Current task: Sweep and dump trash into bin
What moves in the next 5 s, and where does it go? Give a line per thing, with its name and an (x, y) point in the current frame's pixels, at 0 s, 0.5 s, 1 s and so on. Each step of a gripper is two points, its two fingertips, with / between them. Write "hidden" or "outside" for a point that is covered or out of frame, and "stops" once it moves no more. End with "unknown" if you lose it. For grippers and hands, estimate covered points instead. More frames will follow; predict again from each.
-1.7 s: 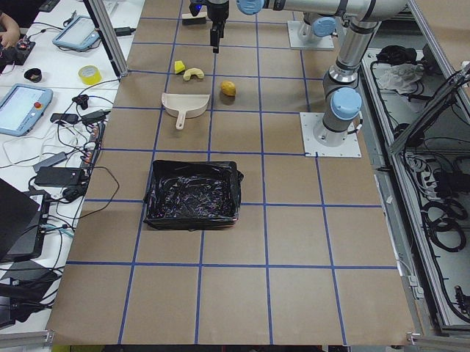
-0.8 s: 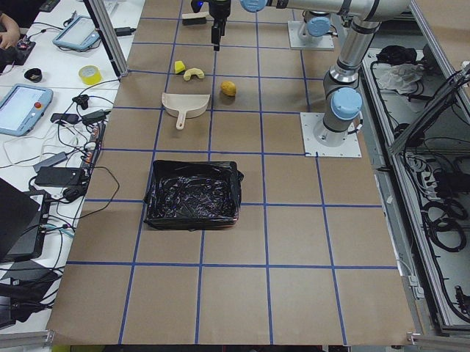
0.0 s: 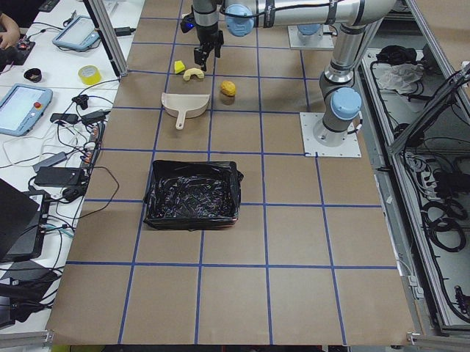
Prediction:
beige dustpan: (185, 106) (185, 106) (185, 106) (185, 106) (185, 106) (185, 106) (185, 106) (184, 106) (187, 108) (195, 111) (210, 111)
hand brush with black bristles: (200, 18) (198, 18) (197, 19) (196, 23) (198, 40) (200, 56) (193, 76) (181, 97) (193, 73) (199, 53) (212, 44)
curved pale croissant: (193, 73) (193, 73) (193, 73) (193, 73) hidden hidden hidden hidden (193, 103) (199, 105) (214, 107)
robot's left gripper: (207, 69)/(218, 56) (187, 88)/(206, 80) (174, 105)/(194, 103) (170, 115)/(189, 114) (170, 120)/(189, 119) (172, 122)/(189, 121) (178, 123)/(185, 123) (177, 123)/(184, 122) (178, 122)/(185, 122) (190, 129)/(197, 129) (207, 128)/(215, 127)
robot's right gripper: (223, 15)/(218, 6) (223, 16)/(218, 9) (221, 13)/(219, 11) (217, 16)/(216, 13) (216, 36)/(215, 32) (220, 56)/(219, 52) (222, 76)/(221, 73) (222, 93)/(221, 89) (220, 82)/(219, 79) (224, 52)/(224, 48) (242, 44)/(242, 40)

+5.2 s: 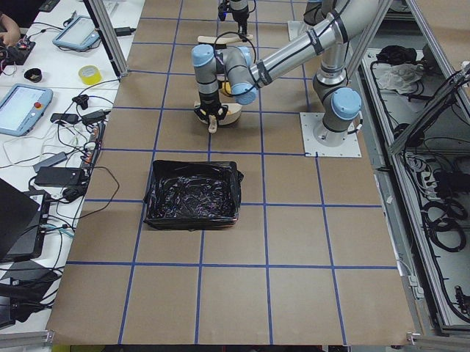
beige dustpan: (217, 111) (227, 109) stops
hand brush with black bristles: (220, 42) (233, 66) (232, 84) (229, 99) (228, 97) (216, 74) (205, 51) (208, 53) (225, 76) (233, 89) (232, 92)
curved pale croissant: (220, 107) (230, 107) stops
robot's right gripper: (247, 44)/(248, 40) (258, 57)/(258, 54) (261, 77)/(260, 73) (258, 94)/(256, 90) (255, 94)/(254, 90) (248, 70)/(247, 66) (227, 47)/(227, 43) (234, 46)/(234, 42) (259, 73)/(258, 69) (263, 95)/(262, 91) (262, 101)/(262, 97)

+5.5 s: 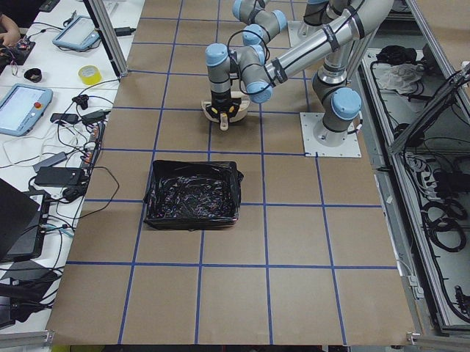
beige dustpan: (225, 109) (221, 110) (216, 115) (211, 120) (211, 135) (221, 170) (211, 182) (200, 192) (190, 189) (184, 164) (177, 140)
hand brush with black bristles: (232, 95) (225, 86) (214, 61) (202, 33) (195, 14) (198, 11) (199, 13) stops
yellow sponge piece: (214, 110) hidden hidden hidden (200, 139) (206, 172) hidden hidden hidden hidden hidden
curved pale croissant: (230, 109) hidden hidden hidden hidden (236, 168) (227, 175) (217, 182) (211, 188) (211, 190) (211, 192)
golden oval bread roll: hidden hidden hidden hidden (204, 117) hidden hidden hidden (203, 178) stops
robot's left gripper: (221, 124)/(229, 124) (220, 126)/(227, 125) (216, 130)/(223, 129) (214, 136)/(221, 134) (220, 157)/(229, 154) (224, 200)/(235, 198) (207, 230)/(218, 228) (183, 212)/(194, 211) (175, 196)/(186, 196) (166, 181)/(177, 183) (165, 157)/(174, 158)
robot's right gripper: (262, 95)/(262, 91) (258, 88)/(258, 83) (233, 59)/(234, 55) (219, 31)/(219, 27) (217, 13)/(217, 10) (219, 11)/(219, 8) (222, 16)/(222, 13) (222, 17)/(222, 13) (218, 12)/(218, 2) outside outside

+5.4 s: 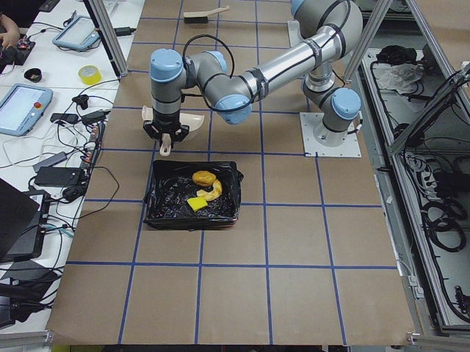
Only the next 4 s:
beige dustpan: (172, 123) (167, 102) (171, 100) (175, 102) (180, 103) stops
robot's left gripper: (161, 137)/(170, 137) (163, 124)/(171, 124) (169, 124)/(176, 123) (173, 124)/(180, 124) (173, 120)/(185, 120) (172, 108)/(190, 106) (178, 91)/(197, 86) (189, 78)/(205, 67) (202, 68)/(212, 53)

